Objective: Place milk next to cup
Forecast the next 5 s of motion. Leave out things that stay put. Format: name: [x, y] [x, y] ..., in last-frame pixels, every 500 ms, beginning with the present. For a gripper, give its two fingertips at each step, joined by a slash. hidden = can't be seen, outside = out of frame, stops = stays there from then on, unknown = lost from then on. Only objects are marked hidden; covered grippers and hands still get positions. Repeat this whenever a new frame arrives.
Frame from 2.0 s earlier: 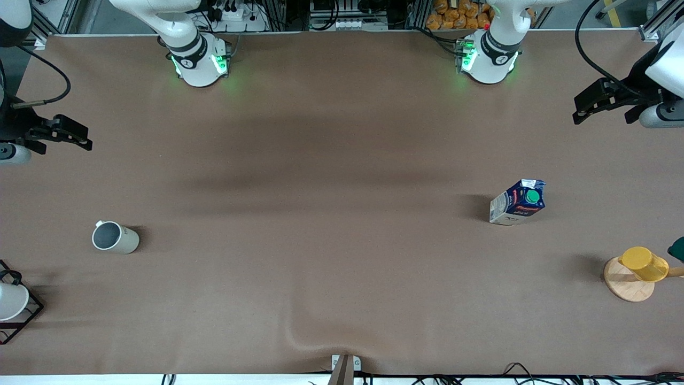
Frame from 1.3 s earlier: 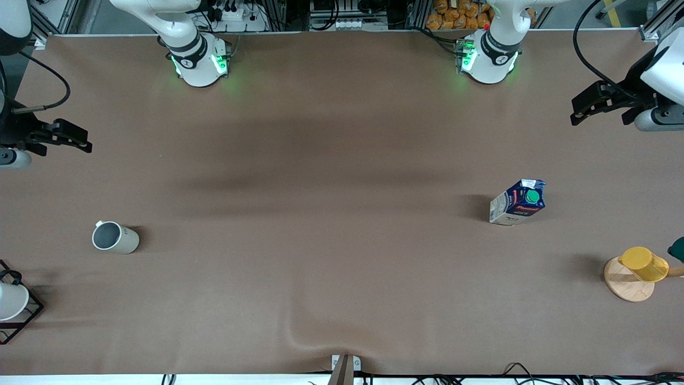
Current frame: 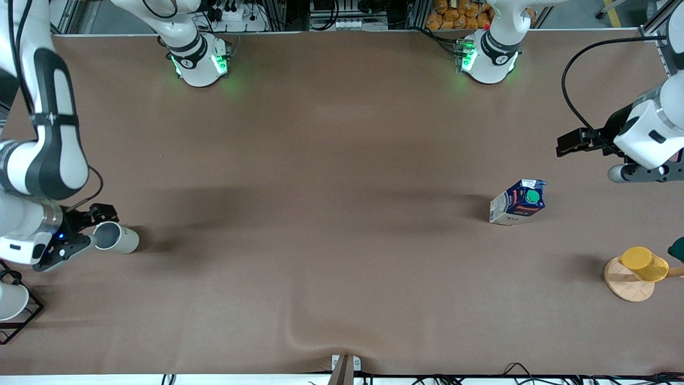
grey mug: [115, 237] [115, 237] [115, 237] [132, 239] [160, 241] [190, 242] [269, 223] [322, 211] [335, 210] stops
blue and white milk carton: [517, 202] [517, 202] [517, 202] [517, 202] [517, 202] [518, 202] [539, 200] [549, 199] stops
robot's left gripper: [559, 154]/[602, 152] [540, 185]/[578, 183] [517, 204]/[551, 202] [516, 200]/[549, 200] [509, 198]/[541, 199] [518, 200]/[538, 201] [543, 193]/[558, 193] [556, 192]/[570, 192] stops
robot's right gripper: [83, 237]/[114, 219] [75, 253]/[102, 231] [85, 252]/[108, 230] [91, 246]/[107, 232] [111, 246]/[112, 245] [176, 257]/[177, 256] [274, 233]/[275, 232] [315, 215]/[316, 214] [334, 212]/[335, 211] [330, 220]/[331, 219] [319, 221]/[322, 214]

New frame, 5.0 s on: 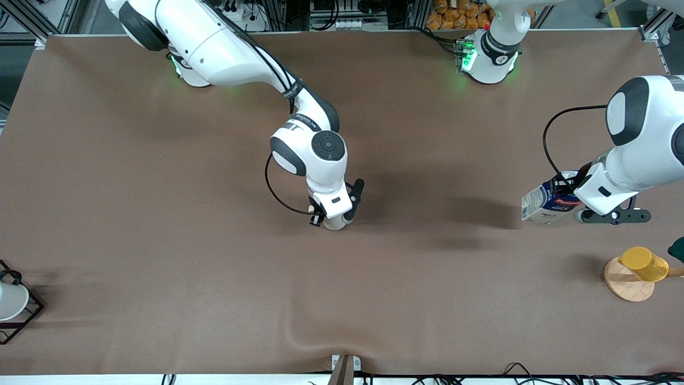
blue and white milk carton: [549, 199] [540, 194] [501, 190] [434, 172] [379, 156] [344, 151] [335, 160] [336, 171] [338, 178] [334, 181] [333, 181]
robot's left gripper: [557, 193]/[571, 192] [548, 188]/[563, 188] [506, 184]/[520, 182] [432, 165]/[445, 163] [369, 143]/[382, 140] [331, 136]/[343, 133] [327, 149]/[338, 147] [327, 161]/[338, 159] [331, 170]/[342, 167] [328, 173]/[339, 171] [325, 175]/[340, 172]
robot's right gripper: [319, 222]/[322, 214] [318, 234]/[327, 208] [249, 253]/[270, 224] [116, 262]/[155, 240] [82, 188]/[126, 173] [41, 146]/[84, 141] [31, 129]/[73, 128] [20, 134]/[61, 136] [16, 134]/[57, 136] [20, 133]/[61, 133] [21, 134]/[62, 134]

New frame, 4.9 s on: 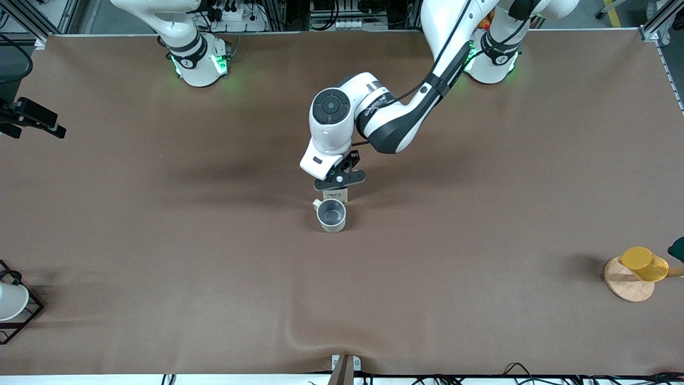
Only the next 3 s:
robot's left gripper: [325, 175]/[339, 172] [314, 178]/[345, 173] [352, 167]/[388, 157] [469, 164]/[511, 155] [547, 141]/[591, 139] [577, 138]/[622, 139] [584, 140]/[631, 141]

